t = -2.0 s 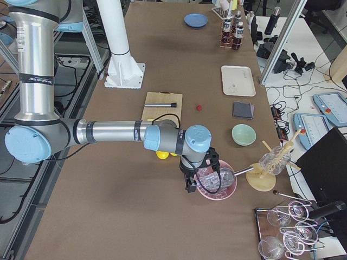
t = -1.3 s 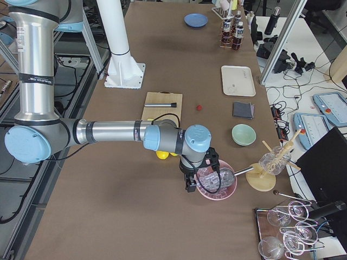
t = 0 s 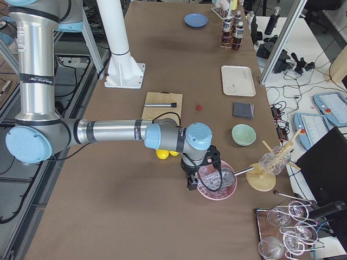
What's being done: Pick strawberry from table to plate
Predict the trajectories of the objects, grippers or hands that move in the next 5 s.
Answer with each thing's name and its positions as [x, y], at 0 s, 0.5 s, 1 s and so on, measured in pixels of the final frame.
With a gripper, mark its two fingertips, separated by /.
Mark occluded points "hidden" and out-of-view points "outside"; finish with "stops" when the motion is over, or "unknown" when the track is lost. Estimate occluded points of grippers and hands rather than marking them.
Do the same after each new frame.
robot's left gripper: outside/[194, 2] outside/[194, 2] [197, 0]/[196, 5] [200, 4]/[199, 8] [201, 6]/[200, 11] [201, 8]/[199, 13] [199, 11]/[198, 15] [198, 12]/[197, 17] [197, 13]/[196, 17] [197, 14]/[196, 17] [197, 17]/[197, 18]
robot's right gripper: [185, 167]/[189, 186] [185, 166]/[190, 185] [186, 165]/[190, 184] [185, 165]/[190, 184] [185, 165]/[190, 184] [185, 164]/[190, 183] [185, 163]/[190, 182] [185, 162]/[190, 180] [183, 160]/[188, 179] stops

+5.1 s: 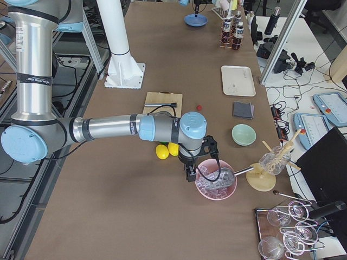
blue plate: [196, 20] [197, 21] [198, 23] [198, 26] [195, 39] [191, 50] [187, 56] [184, 61] [182, 64] [179, 68] [177, 71]
red strawberry: [199, 108] hidden hidden hidden hidden hidden hidden hidden hidden hidden [201, 100]
robot's left gripper: [197, 17]/[197, 18] [199, 18]/[199, 18] [201, 16]/[201, 16] [197, 20]/[197, 20] [193, 32]/[193, 33] [188, 45]/[188, 46] [185, 50]/[185, 50] [182, 53]/[182, 54] [180, 55]/[180, 55] [177, 59]/[177, 59] [174, 65]/[174, 65]
robot's right gripper: [184, 159]/[189, 178] [185, 157]/[191, 176] [192, 145]/[196, 163] [195, 123]/[198, 139] [194, 107]/[196, 120] [197, 99]/[198, 111] [198, 100]/[199, 110] [198, 103]/[199, 111] [200, 103]/[200, 110] [200, 104]/[201, 108] [203, 98]/[203, 102]

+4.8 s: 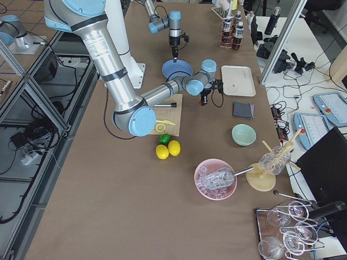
red strawberry: [202, 103] [199, 94] [197, 88] hidden hidden hidden hidden hidden hidden [172, 76] [172, 76]
robot's left gripper: [175, 63]/[175, 63] [173, 66]/[174, 66] [176, 61]/[178, 64] [190, 45]/[191, 47] [195, 33]/[196, 36] [195, 32]/[195, 35] [194, 32]/[195, 35] [194, 32]/[195, 35] [199, 24]/[199, 27] outside/[202, 4] outside
robot's right gripper: [202, 101]/[203, 105] [201, 92]/[202, 96] [195, 84]/[195, 88] [182, 75]/[181, 78] [172, 72]/[172, 76] [173, 73]/[173, 76] [174, 74]/[173, 77] [176, 69]/[175, 78] [190, 70]/[189, 81] [201, 105]/[204, 119] [199, 156]/[206, 174]

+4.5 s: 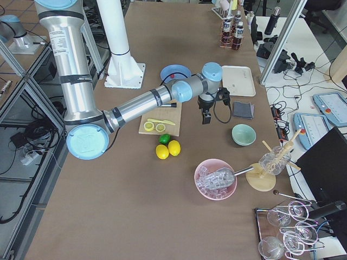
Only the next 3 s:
robot's left gripper: outside/[201, 2] outside outside stops
robot's right gripper: [201, 109]/[204, 123] [199, 159]/[206, 178] [196, 172]/[204, 192] stops

